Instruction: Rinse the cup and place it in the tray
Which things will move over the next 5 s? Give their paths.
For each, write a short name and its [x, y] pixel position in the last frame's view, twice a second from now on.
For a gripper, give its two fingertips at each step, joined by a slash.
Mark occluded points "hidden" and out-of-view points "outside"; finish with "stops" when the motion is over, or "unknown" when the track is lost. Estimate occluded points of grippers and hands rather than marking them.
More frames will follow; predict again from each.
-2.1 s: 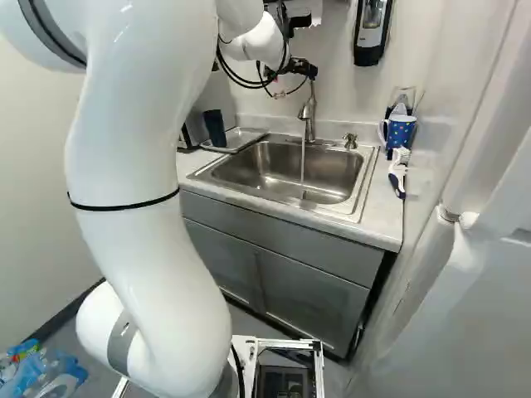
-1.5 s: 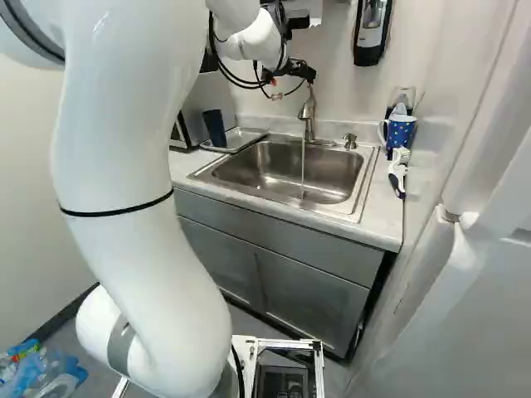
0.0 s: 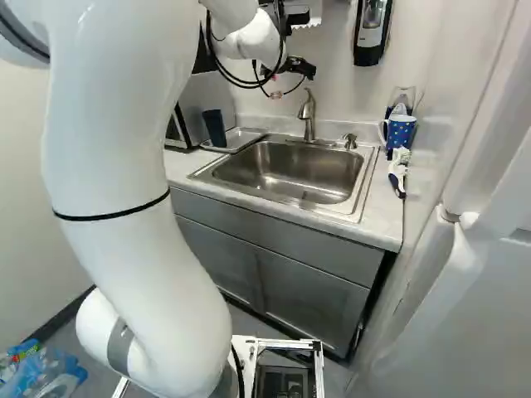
black robot gripper: [273, 79]/[309, 80] [263, 79]/[300, 80] [251, 89]/[289, 90] [249, 106]/[286, 108] [251, 118]/[290, 120] [257, 127]/[296, 130] [266, 131]/[307, 136] [269, 132]/[311, 138] stops

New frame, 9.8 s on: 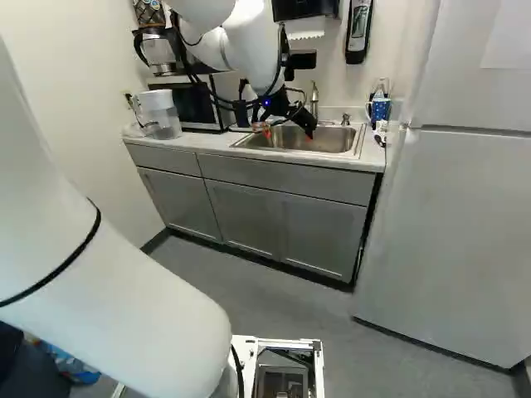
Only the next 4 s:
black robot gripper: [268, 137]/[308, 141] [263, 143]/[302, 148] [256, 152]/[295, 156] [247, 161]/[286, 166] [239, 171]/[278, 175] [233, 179]/[271, 183] [230, 182]/[268, 186] [228, 184]/[266, 188] [226, 187]/[264, 191]

